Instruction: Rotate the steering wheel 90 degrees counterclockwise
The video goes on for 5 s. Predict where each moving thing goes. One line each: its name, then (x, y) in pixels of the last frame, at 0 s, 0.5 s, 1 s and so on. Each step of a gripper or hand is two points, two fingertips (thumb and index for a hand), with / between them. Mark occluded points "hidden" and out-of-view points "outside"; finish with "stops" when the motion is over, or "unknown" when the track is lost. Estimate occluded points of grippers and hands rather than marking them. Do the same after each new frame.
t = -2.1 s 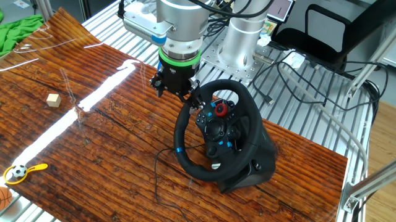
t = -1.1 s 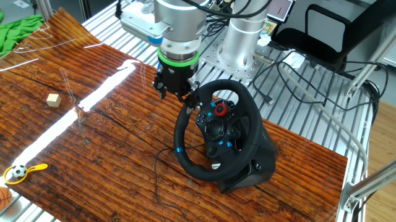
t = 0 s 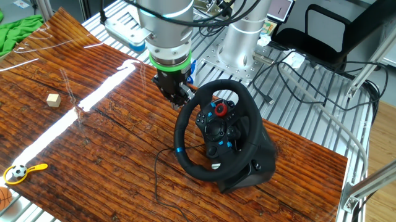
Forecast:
robot gripper: (173, 107)/(177, 109) (175, 107)/(178, 109) (180, 110)/(182, 112) (185, 111)/(186, 113) (191, 112)/(191, 113) (198, 113)/(198, 115) (205, 110)/(205, 113) (212, 109)/(211, 111) (219, 108)/(218, 110) (223, 110)/(221, 113) (226, 113)/(224, 116)

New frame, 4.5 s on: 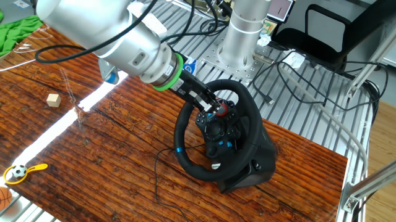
robot gripper: (223, 110)/(221, 113) (226, 113)/(224, 116) (226, 114)/(224, 117) (227, 114)/(224, 117) (227, 114)/(224, 117) (228, 113)/(224, 117) (229, 112)/(225, 117) (233, 111)/(228, 118) (237, 111)/(231, 120) (241, 113)/(237, 123) (246, 119)/(243, 130)
human hand on the left: outside outside outside outside outside (302, 53)/(295, 49) (291, 49)/(282, 45) (288, 48)/(280, 44) stops

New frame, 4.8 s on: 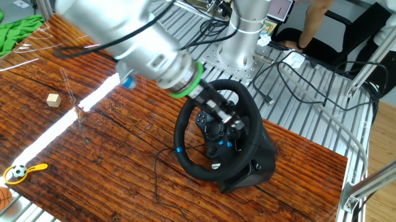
human hand on the right: (302, 2)/(295, 2) (295, 13)/(288, 14) (292, 11)/(286, 11) (295, 2)/(289, 2) (293, 4)/(287, 2) (292, 9)/(282, 3) outside outside outside outside (291, 3)/(282, 2)

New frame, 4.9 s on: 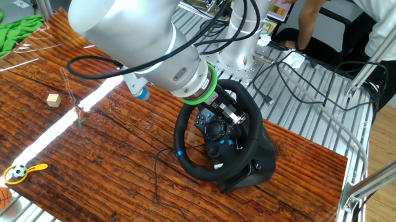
robot gripper: (244, 112)/(243, 122) (244, 111)/(242, 121) (243, 111)/(242, 120) (242, 109)/(241, 119) (241, 108)/(240, 117) (240, 107)/(239, 115) (239, 106)/(238, 115) (239, 105)/(237, 114) (238, 105)/(237, 114) (237, 105)/(235, 113) (234, 105)/(231, 113)
human hand on the right: (291, 3)/(282, 2) (290, 2)/(280, 2) (290, 2)/(277, 1) (291, 1)/(281, 1) (291, 2)/(285, 2) (292, 2)/(287, 2) (290, 3)/(282, 5) (289, 4)/(280, 6) (291, 3)/(284, 3) (293, 6)/(286, 6) (295, 14)/(287, 15)

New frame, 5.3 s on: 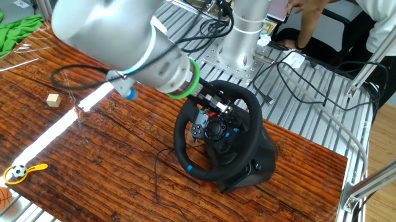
robot gripper: (234, 105)/(231, 112) (235, 104)/(233, 112) (239, 104)/(237, 112) (242, 103)/(240, 111) (243, 104)/(241, 112) (242, 106)/(240, 114) (240, 107)/(238, 116) (239, 109)/(237, 117) (236, 106)/(235, 115) stops
human hand on the right: (295, 13)/(287, 14) (295, 9)/(288, 11) (295, 9)/(287, 11) (294, 11)/(285, 11) (291, 9)/(282, 10) (292, 9)/(286, 11) (293, 9)/(289, 12) (291, 7)/(286, 6) (289, 6)/(278, 8) (292, 3)/(284, 3) (292, 4)/(283, 4)

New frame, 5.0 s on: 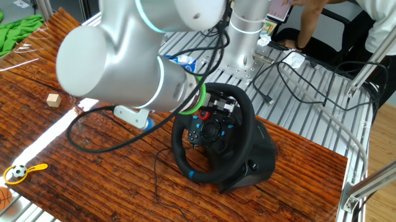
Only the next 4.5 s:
robot gripper: (236, 103)/(235, 112) (238, 101)/(236, 110) (239, 100)/(237, 108) (238, 100)/(236, 107) (229, 104)/(232, 107) (212, 103)/(216, 105) (201, 104)/(205, 105) (189, 106)/(192, 108) (177, 110)/(181, 112) (173, 113)/(177, 115)

